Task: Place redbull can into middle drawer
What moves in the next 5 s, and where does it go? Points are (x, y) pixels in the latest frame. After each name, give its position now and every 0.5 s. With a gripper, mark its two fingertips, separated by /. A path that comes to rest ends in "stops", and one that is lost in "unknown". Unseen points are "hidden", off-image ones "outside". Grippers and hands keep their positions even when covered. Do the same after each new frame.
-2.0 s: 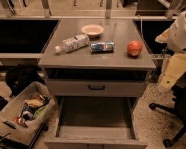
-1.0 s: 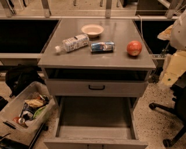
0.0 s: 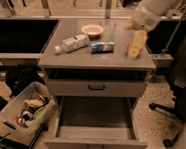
robot gripper with yellow fingers: (131, 59)/(129, 54) (107, 54)/(107, 49) (90, 51)/(90, 45) (93, 50)/(93, 44) (96, 49)/(96, 43) (100, 50)/(100, 44) (104, 52)/(104, 45) (98, 57)/(98, 48) (97, 59)/(97, 48) (95, 60)/(96, 49) (95, 60)/(96, 49)

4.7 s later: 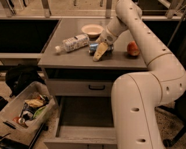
blue and silver Red Bull can: (101, 48) (101, 49) (101, 49) (102, 49) (101, 48) (99, 44) (97, 36) (100, 29) (103, 28) (123, 21) (140, 15)
robot gripper with yellow fingers: (95, 60)/(96, 49) (95, 60)/(96, 50) (95, 59)/(96, 50) (95, 59)/(95, 50) (94, 53)/(94, 49) (91, 49)/(92, 45) (90, 42)/(91, 38) (91, 36)/(92, 32) (94, 36)/(95, 31) (112, 29)/(113, 25) (128, 23)/(128, 18)

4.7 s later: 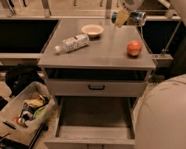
blue and silver Red Bull can: (129, 19) (146, 13) (162, 7) (172, 10) (168, 28) (166, 38) (161, 66) (148, 91) (137, 105) (128, 114) (121, 123)
robot gripper with yellow fingers: (118, 27)/(119, 22) (133, 21)/(133, 17) (148, 16)/(148, 11) (157, 18)/(156, 13) (152, 36)/(152, 30) (151, 44)/(150, 39) (146, 70)/(146, 64) (136, 95)/(136, 89) (126, 110)/(127, 103) (118, 119)/(119, 113) (112, 127)/(112, 120)

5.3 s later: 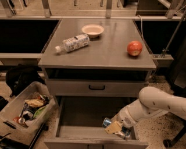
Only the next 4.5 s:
blue and silver Red Bull can: (117, 129) (114, 128) (116, 124) (118, 120) (117, 121) (111, 125) (108, 128) (107, 129) stops
robot gripper with yellow fingers: (107, 132)/(108, 125) (104, 130)/(106, 123) (106, 125)/(109, 118) (109, 121)/(112, 113) (108, 122)/(111, 115) (103, 126)/(106, 119) (100, 129)/(103, 122) (99, 130)/(102, 123) (99, 130)/(102, 123) (98, 131)/(102, 122)

